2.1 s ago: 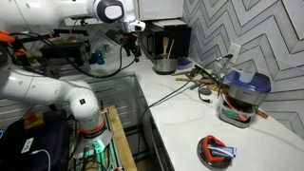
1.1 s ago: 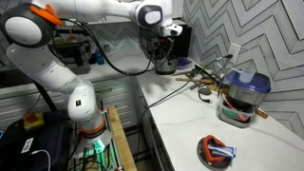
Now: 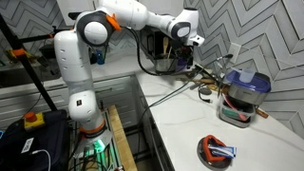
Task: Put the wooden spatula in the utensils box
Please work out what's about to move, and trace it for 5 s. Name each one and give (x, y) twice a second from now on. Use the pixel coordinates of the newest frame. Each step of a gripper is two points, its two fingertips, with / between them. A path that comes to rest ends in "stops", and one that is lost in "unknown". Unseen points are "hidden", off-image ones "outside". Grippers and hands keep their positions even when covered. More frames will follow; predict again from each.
wooden spatula: (195, 81) (195, 81) (195, 81) (195, 81) (195, 81) (192, 77) (189, 69) (186, 58) (186, 54) (190, 44) (189, 36)
gripper: (188, 69)/(184, 62) (190, 76)/(186, 69) (196, 79)/(193, 74) (198, 81)/(196, 77) (199, 82)/(197, 79) (197, 80)/(196, 78) (192, 74)/(190, 73) (190, 60)/(189, 59) (189, 59)/(188, 58) (196, 42)/(193, 41) (191, 37)/(188, 36)

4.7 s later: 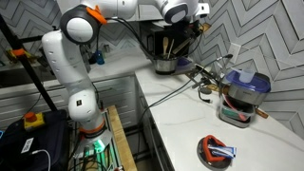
wooden spatula: (191, 39) (187, 35) (183, 31) (179, 29) (174, 28) (170, 31) (167, 36) (170, 46) (171, 49) stops
gripper: (195, 38)/(193, 37) (190, 37)/(188, 36) (186, 27)/(183, 26) (182, 20)/(179, 20) (178, 25)/(175, 25) (167, 27)/(164, 27) (166, 32)/(164, 31) (172, 41)/(170, 41) (173, 43)/(170, 42) (173, 43)/(170, 43) (172, 49)/(169, 48)

